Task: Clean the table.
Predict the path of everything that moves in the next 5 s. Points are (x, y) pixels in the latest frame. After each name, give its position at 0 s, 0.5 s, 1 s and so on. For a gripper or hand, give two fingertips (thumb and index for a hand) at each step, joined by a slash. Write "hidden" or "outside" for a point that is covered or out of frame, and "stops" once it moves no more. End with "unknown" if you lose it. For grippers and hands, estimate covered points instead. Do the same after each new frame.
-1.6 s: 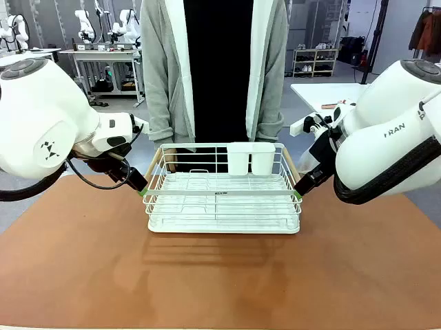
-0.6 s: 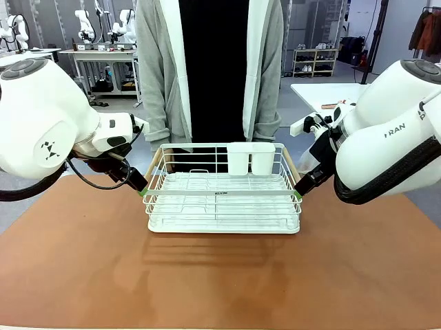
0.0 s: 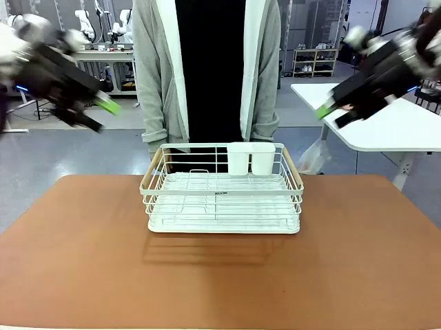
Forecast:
pink lint roller: (341, 106) (341, 106) (341, 106) (341, 106) (341, 106) (333, 106) (294, 108) (255, 110) (202, 110) (174, 105) (152, 111)
hand on the left: (170, 165)/(165, 173) (165, 166)/(161, 174) (161, 167)/(157, 174) (188, 163)/(184, 171) (235, 157)/(231, 165) (272, 144)/(269, 153) (264, 127)/(263, 136) (255, 110)/(257, 119) (206, 97)/(210, 108) (170, 100)/(176, 109) (148, 105)/(150, 114)
hand on the right: (254, 160)/(256, 170) (250, 157)/(253, 167) (247, 154)/(249, 164) (267, 139)/(271, 145) (303, 114)/(309, 115) (320, 103)/(328, 103) (287, 102)/(293, 105) (254, 101)/(257, 107) (232, 109)/(231, 116) (256, 136)/(258, 144) (271, 151)/(275, 160)
robot's left gripper: (118, 115)/(104, 131) outside outside outside stops
robot's right gripper: (337, 125)/(320, 116) (437, 115)/outside outside outside stops

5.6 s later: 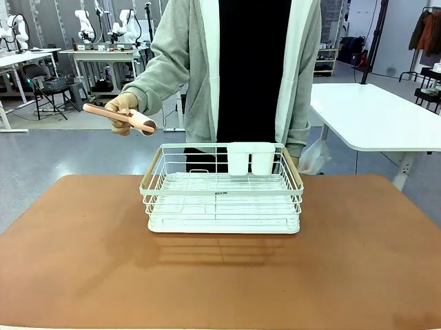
pink lint roller: (127, 120) (112, 121) (103, 122) (96, 122) (93, 123) stops
hand on the left: (127, 112)/(121, 123) (112, 114)/(107, 124) (104, 115)/(100, 126) (98, 115)/(94, 126) (95, 116)/(91, 127) (94, 116)/(90, 127) (92, 118)/(89, 129) (97, 126)/(94, 136) (122, 159)/(118, 167) (158, 162)/(153, 172) (159, 163)/(149, 173)
hand on the right: (288, 167)/(291, 175) (280, 159)/(283, 168) (274, 160)/(276, 170) (274, 161)/(275, 171) (273, 162)/(274, 171) (273, 162)/(274, 171) (273, 162)/(274, 171) (273, 162)/(274, 171) (273, 162)/(274, 171) (281, 162)/(284, 173) (288, 161)/(297, 173)
robot's left gripper: outside (18, 101)/(17, 142) (50, 84)/(44, 124) (73, 97)/(64, 133) (81, 104)/(71, 135) (80, 112)/(75, 127) (79, 119)/(78, 122) stops

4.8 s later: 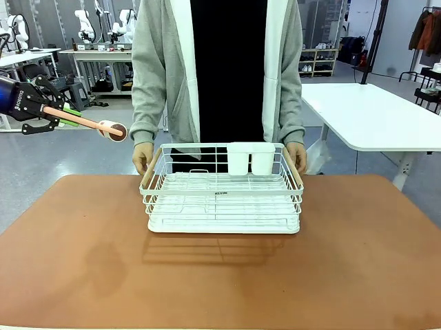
white wire dish rack: (222, 188) (223, 181) (219, 164) (216, 146) (213, 129) (198, 118) (203, 122) (216, 122) stops
pink lint roller: (90, 124) (90, 124) (90, 124) (90, 124) (90, 124) (90, 125) (103, 141) (120, 175) (118, 173) (120, 176) (125, 186)
hand on the left: (151, 163)/(145, 174) (170, 164)/(154, 171) (170, 151)/(155, 158) (170, 139)/(156, 145) (170, 126)/(157, 132) (158, 118)/(150, 123) (163, 119)/(154, 125) (173, 118)/(165, 124) stops
hand on the right: (293, 163)/(299, 175) (280, 159)/(294, 170) (273, 148)/(286, 157) (266, 138)/(278, 145) (259, 127)/(269, 133) (239, 115)/(247, 122) (247, 118)/(255, 125) (258, 118)/(265, 123) stops
robot's left gripper: (80, 116)/(77, 124) (80, 116)/(77, 124) (80, 116)/(77, 124) (80, 116)/(77, 124) (80, 116)/(77, 124) (80, 117)/(77, 124) (97, 129)/(90, 134) (112, 163)/(107, 166) (110, 160)/(105, 165) (111, 164)/(107, 169) (117, 176)/(112, 180)

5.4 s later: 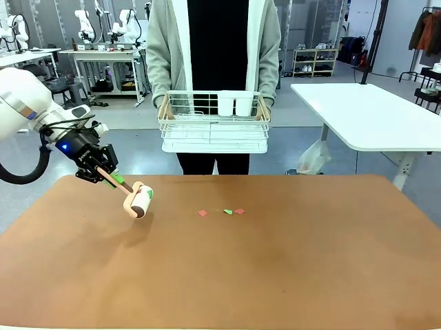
pink lint roller: (130, 195) (144, 196) (156, 201) (161, 206) (165, 208) (206, 209) (251, 211) (258, 209) (253, 167) (184, 154) (66, 171)
red paper scrap: (202, 213) (202, 213) (202, 213) (202, 213) (202, 213) hidden (265, 204) hidden hidden hidden hidden
green paper scrap: (228, 212) (228, 212) (228, 212) (228, 212) (228, 212) (228, 212) hidden (270, 204) (267, 166) hidden (61, 176)
red paper scrap: (240, 211) (240, 211) (240, 211) (240, 211) (240, 211) (248, 208) (268, 201) (267, 200) (264, 161) (192, 148) (82, 164)
robot's left gripper: (121, 183)/(116, 187) (134, 184)/(129, 188) (150, 191)/(146, 195) (151, 196)/(147, 201) (156, 197)/(152, 202) (198, 200)/(194, 205) (249, 202)/(245, 207) (249, 200)/(245, 204) (248, 150)/(242, 153) (192, 144)/(186, 145) (52, 160)/(43, 159)

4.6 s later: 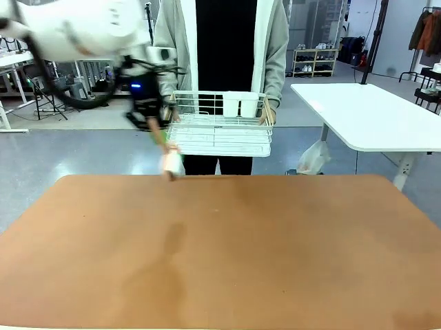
white wire dish rack: (220, 124) (220, 124) (220, 125) (222, 125) (222, 130) (212, 154) (213, 184) (214, 191) stops
pink lint roller: (167, 153) (41, 175) (41, 178) (41, 179) (41, 179) (41, 179) (41, 179) (41, 179) (43, 176) (48, 171) (62, 160)
red paper scrap: (174, 148) (59, 168) (59, 170) (59, 171) (59, 171) (59, 171) (59, 171) (59, 171) (59, 168) (60, 163) hidden
hand on the left: (179, 121)/(170, 126) (179, 121)/(170, 126) (177, 121)/(169, 127) (178, 121)/(170, 127) (176, 125)/(167, 132) (160, 144)/(151, 151) (148, 168)/(141, 175) (151, 162)/(147, 170) (172, 158)/(169, 166) (182, 160)/(179, 169) (169, 158)/(165, 166)
hand on the right: (260, 123)/(269, 127) (262, 124)/(271, 128) (261, 124)/(271, 128) (264, 124)/(273, 129) (268, 127)/(277, 132) (269, 145)/(279, 151) (287, 165)/(299, 168) (285, 162)/(291, 167) (280, 159)/(281, 166) (273, 161)/(271, 169) (263, 162)/(263, 170)
robot's left gripper: (165, 143)/(158, 144) (38, 163)/(29, 163) (35, 167)/(26, 166) (35, 167)/(26, 166) (35, 167)/(26, 166) (35, 167)/(26, 166) (35, 167)/(26, 166) (35, 167)/(26, 166) (35, 167)/(26, 166) (36, 166)/(27, 166) (62, 145)/(55, 148)

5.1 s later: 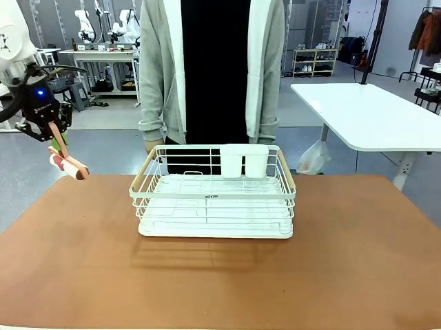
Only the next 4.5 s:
pink lint roller: (66, 157) (76, 171) (80, 179) (82, 187) (84, 195) (84, 203) (83, 212) stops
red paper scrap: (61, 166) (75, 180) (80, 189) (82, 196) (84, 204) stops
hand on the left: (163, 157)/(159, 165) (155, 160)/(153, 169) (161, 161)/(159, 169) (171, 161)/(168, 169) (181, 161)/(177, 168) stops
hand on the right: (260, 162)/(262, 171) (248, 159)/(250, 168) (251, 159)/(252, 168) (258, 160)/(258, 169) (264, 161)/(263, 170) stops
robot's left gripper: (64, 144)/(58, 148) (71, 158)/(69, 163) (81, 170)/(79, 176) (80, 180)/(78, 185) (81, 176)/(72, 196) (77, 181)/(66, 201) (69, 179)/(52, 203) stops

